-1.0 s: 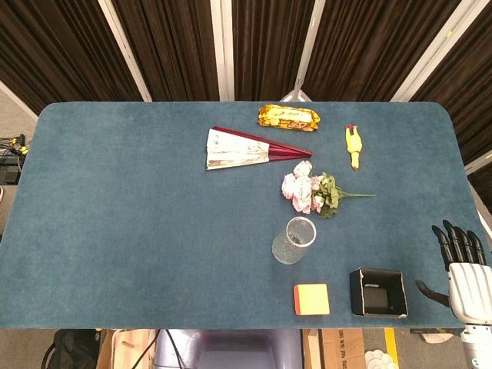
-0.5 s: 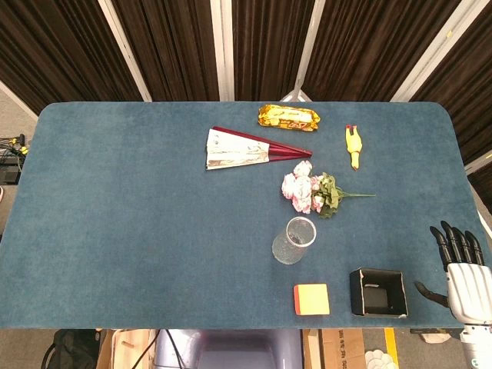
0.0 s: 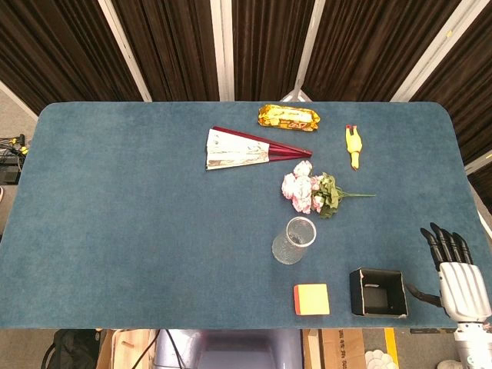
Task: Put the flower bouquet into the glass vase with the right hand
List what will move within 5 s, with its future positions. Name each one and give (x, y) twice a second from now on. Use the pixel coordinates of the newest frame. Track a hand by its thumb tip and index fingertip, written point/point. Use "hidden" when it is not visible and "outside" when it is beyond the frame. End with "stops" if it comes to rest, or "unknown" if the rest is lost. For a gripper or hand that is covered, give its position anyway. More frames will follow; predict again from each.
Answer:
pink and white flower bouquet: (315, 191) (315, 191) (315, 191) (315, 191) (315, 192) (315, 192) (311, 191) (309, 167) (324, 143) (321, 164) (311, 176)
right five-fingered robot hand: (406, 285)/(421, 229) (385, 253)/(395, 198) (353, 233)/(357, 180) (324, 221)/(326, 173) (311, 212)/(313, 169) (309, 209)/(313, 175) (308, 204)/(314, 175) (313, 184)/(323, 152) (332, 165)/(343, 137) (329, 190)/(341, 158) (317, 202)/(331, 171)

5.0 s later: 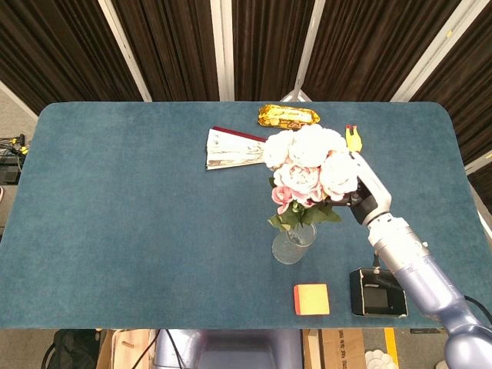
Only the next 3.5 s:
pink and white flower bouquet: (311, 176) (310, 184) (309, 196) (302, 207) (298, 210) stops
right five-fingered robot hand: (317, 202)/(331, 171) (316, 205)/(328, 178) (315, 215)/(326, 188) (305, 227)/(315, 196) (310, 232)/(315, 191) (348, 241)/(349, 192) (403, 262)/(414, 210) (411, 288)/(419, 234)

